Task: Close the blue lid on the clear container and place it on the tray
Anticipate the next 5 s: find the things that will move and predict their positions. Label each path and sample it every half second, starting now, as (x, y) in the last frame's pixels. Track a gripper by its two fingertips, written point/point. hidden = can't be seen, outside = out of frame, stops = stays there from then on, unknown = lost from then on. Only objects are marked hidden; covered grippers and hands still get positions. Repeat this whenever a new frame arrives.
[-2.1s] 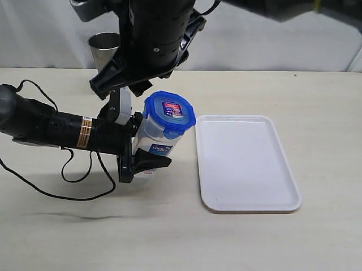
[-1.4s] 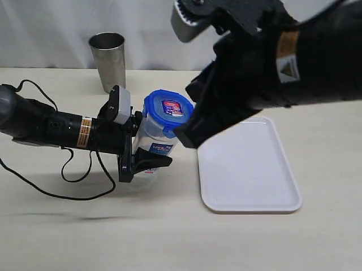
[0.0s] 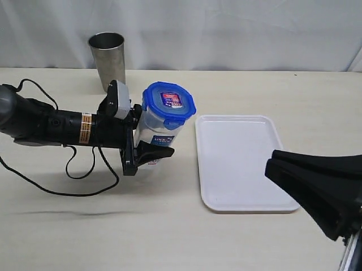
clear container with blue lid: (163, 124) (178, 118) (193, 112) (204, 106) (204, 122) (205, 121) (215, 127) (197, 110) (202, 97) (234, 95) (248, 100)
robot's left gripper: (169, 123)/(175, 150) (202, 120)/(210, 148) (197, 119)/(205, 149) (202, 97)/(201, 129) (204, 103)/(191, 131) (207, 102)/(190, 128) (232, 119)/(222, 150) (182, 78)/(171, 107) (189, 85)/(180, 115) (227, 100)/(238, 130) (259, 98)/(277, 116)
robot's right gripper: (267, 163)/(270, 159) (354, 207)/(356, 203) (358, 206)/(360, 201) (354, 206)/(356, 202) (348, 208)/(350, 204) (345, 210)/(347, 205) stops

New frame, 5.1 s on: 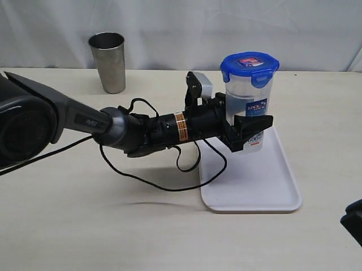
clear container with blue lid: (249, 102) (256, 129) (254, 132) (252, 135) stops
robot's left gripper: (257, 101)/(274, 118) (260, 123)/(272, 149) (259, 125)/(272, 148) (254, 130)/(269, 150) (257, 124)/(273, 149) (256, 125)/(274, 157) (245, 128)/(259, 164) (231, 131)/(238, 168) (205, 128)/(209, 160) (198, 107)/(197, 141) (167, 76)/(170, 105)

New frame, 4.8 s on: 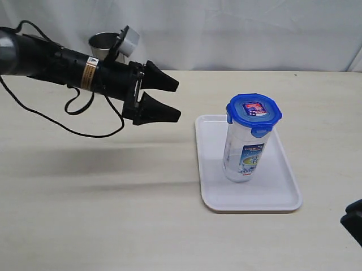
robot's left gripper: (179, 85)/(181, 114) (131, 48)/(137, 80) (99, 37)/(105, 99) (49, 77)/(62, 194) (45, 101)/(66, 205) (51, 125)/(56, 156) (48, 117)/(48, 117) outside outside outside outside

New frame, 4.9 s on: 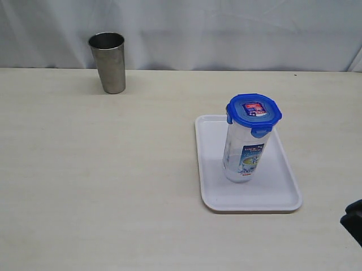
robot's right gripper: (345, 210)/(347, 205) (345, 210)/(347, 205) (345, 210)/(347, 205) (345, 210)/(347, 205) (345, 210)/(347, 205) (345, 210)/(347, 205) (345, 210)/(347, 205) (345, 210)/(347, 205) outside outside outside

